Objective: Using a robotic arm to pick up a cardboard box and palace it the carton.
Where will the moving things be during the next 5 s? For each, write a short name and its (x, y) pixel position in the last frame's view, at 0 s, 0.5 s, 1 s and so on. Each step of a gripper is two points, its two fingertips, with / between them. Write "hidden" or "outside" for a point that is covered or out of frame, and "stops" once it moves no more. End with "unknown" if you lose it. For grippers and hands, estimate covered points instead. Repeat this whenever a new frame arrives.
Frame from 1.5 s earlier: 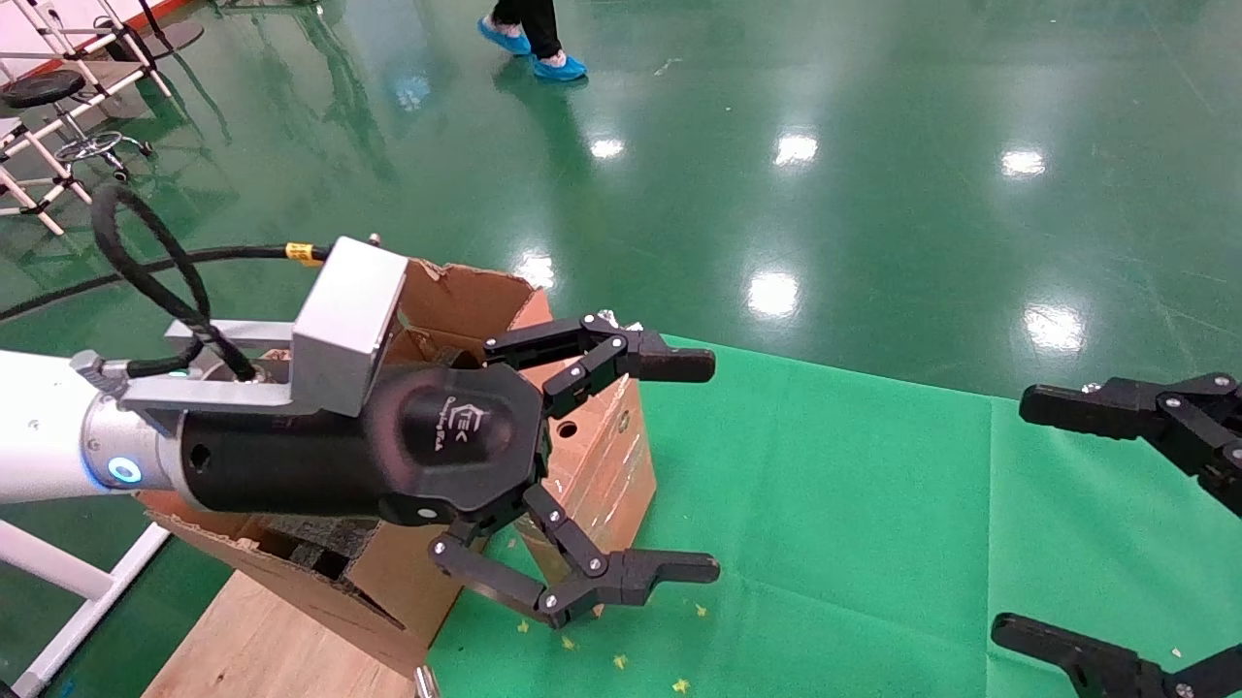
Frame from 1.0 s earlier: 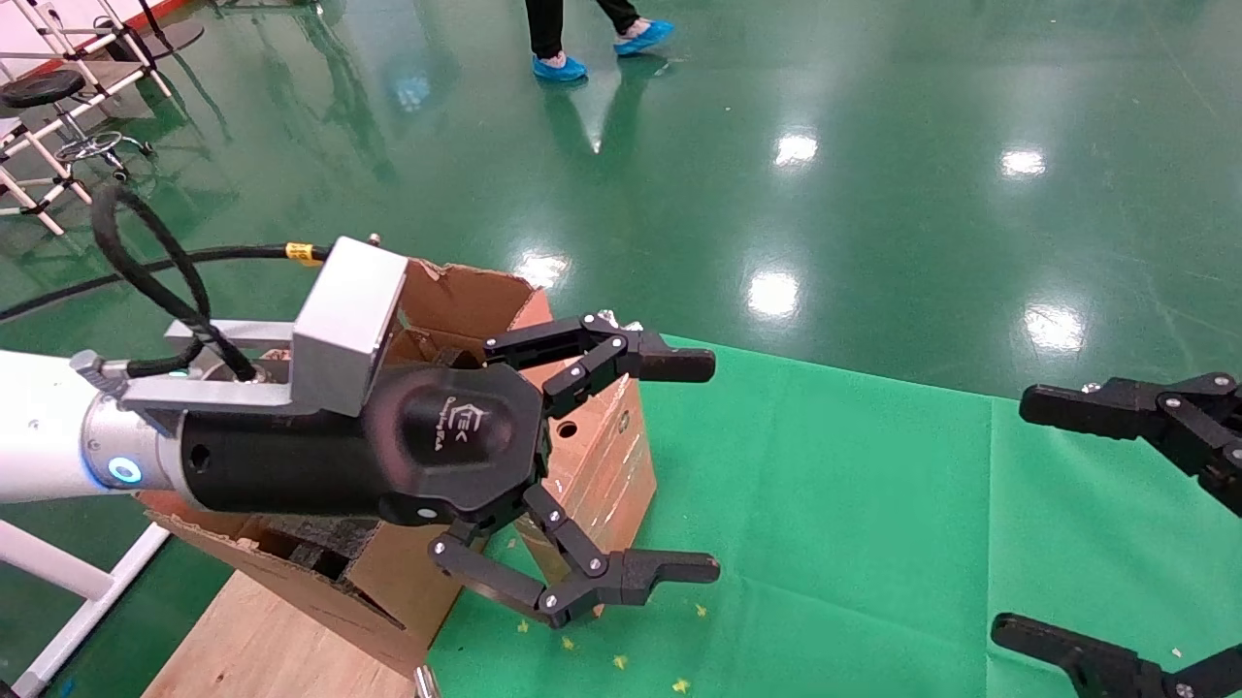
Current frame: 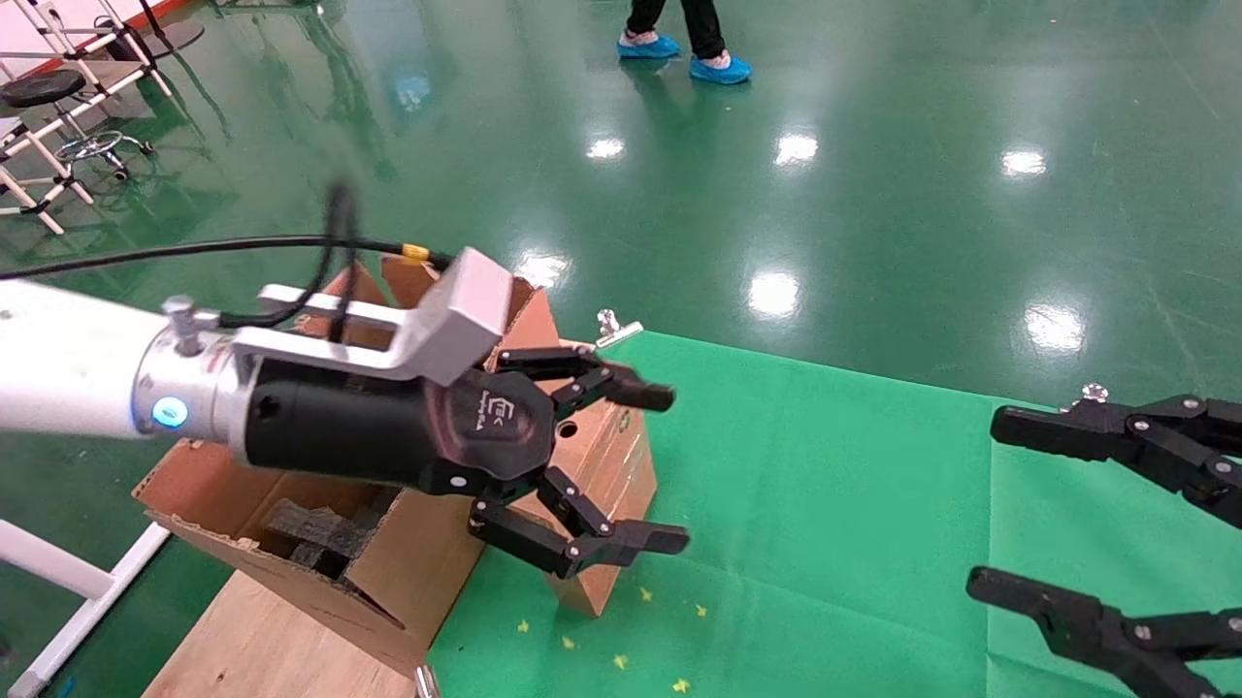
small taped cardboard box: (580, 485) (580, 485) (580, 485) (580, 485) (580, 485) (580, 485) (583, 485) (593, 471) (599, 391) (493, 195) (304, 237)
robot's left gripper: (677, 536)/(673, 416) (630, 504)/(618, 409) (612, 482)/(590, 404) (586, 473)/(555, 410) (595, 488)/(562, 429) (602, 502)/(568, 444) (602, 500)/(570, 446) (601, 491)/(580, 456) (599, 413)/(589, 400) (461, 174)/(451, 168) (299, 231)/(289, 226)
robot's right gripper: (1183, 659)/(1194, 487) (1155, 597)/(1162, 523) (1151, 566)/(1152, 548) (1150, 562)/(1152, 551) (1151, 563)/(1152, 550) (1153, 589)/(1159, 528) (1176, 646)/(1187, 493) (1208, 691)/(1217, 474) outside/(1225, 470) stops

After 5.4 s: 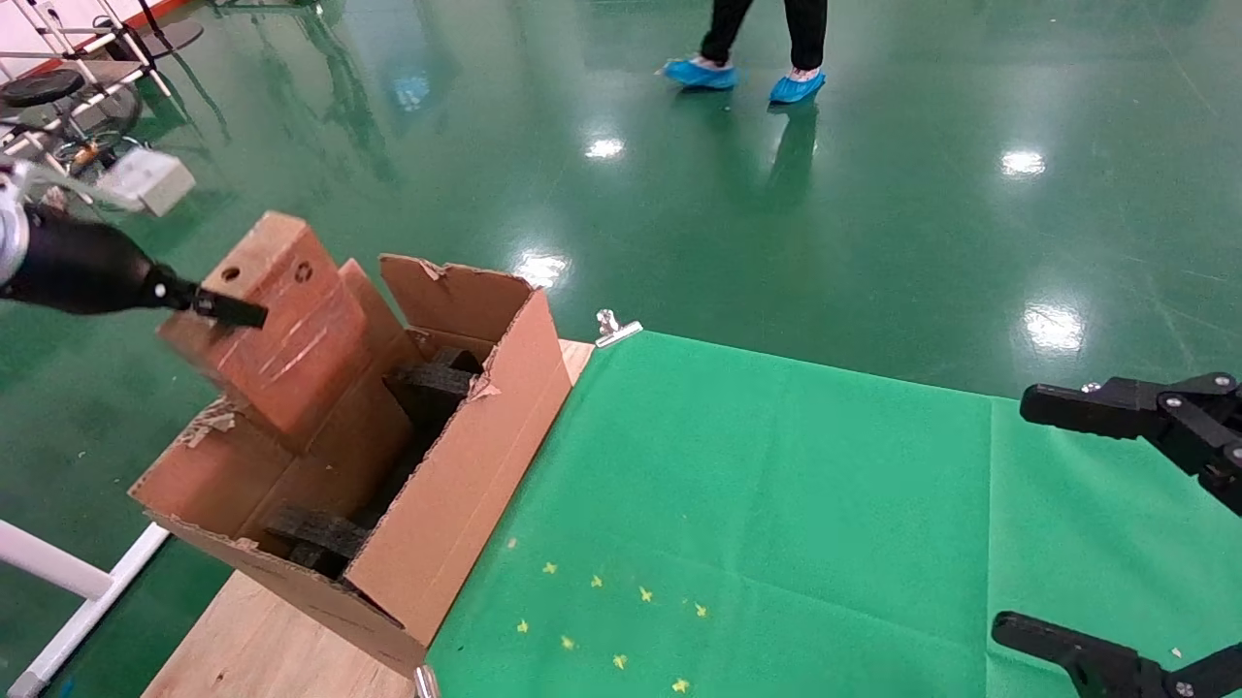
small taped cardboard box: (270, 332) (299, 392) (314, 427) (317, 438) (320, 449) (328, 456) (338, 460) (367, 481) (379, 492) stops
robot's left gripper: (273, 310)/(263, 306) (285, 381)/(275, 377) (301, 414)/(292, 410) (315, 440)/(306, 436) (316, 441)/(307, 438) (334, 458)/(326, 455) (340, 460)/(331, 456) (346, 443)/(324, 434) (369, 378)/(325, 366) (439, 243)/(394, 254) (467, 186)/(437, 214)

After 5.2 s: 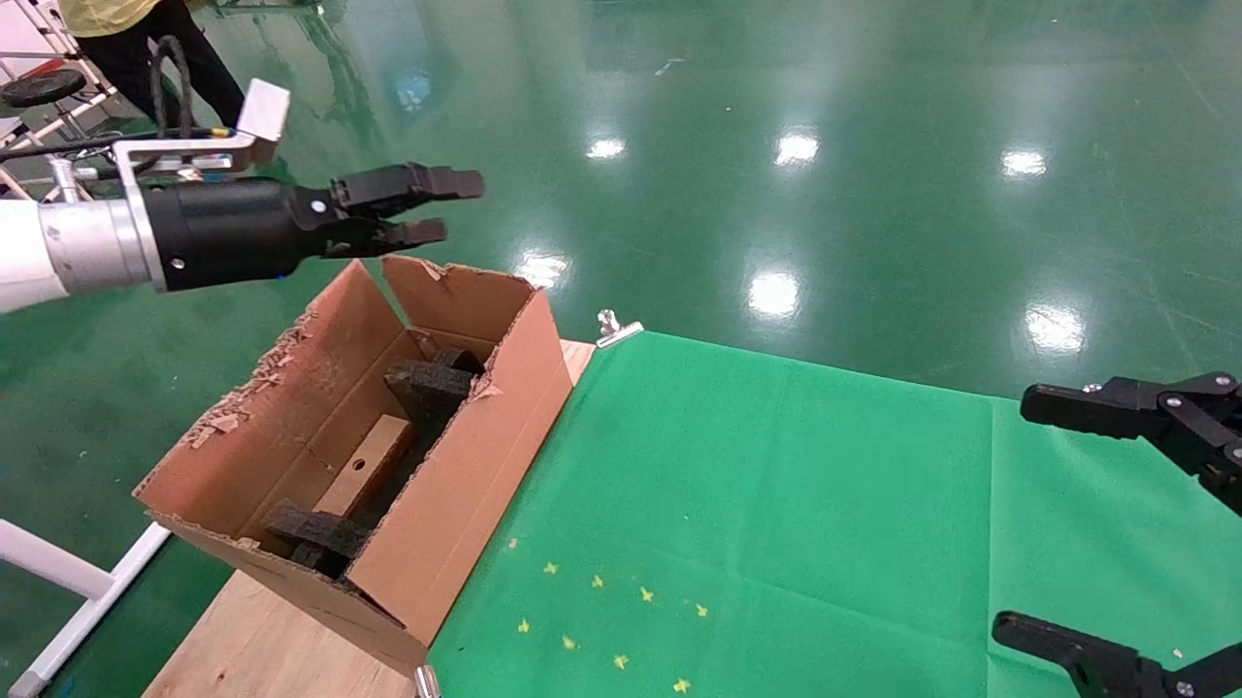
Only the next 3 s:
robot's left gripper: (481, 191)/(449, 214) (540, 218)/(508, 212) (604, 278)/(575, 233) (664, 393)/(648, 291) (709, 562)/(710, 388) (710, 570)/(712, 393) (708, 558)/(709, 386)

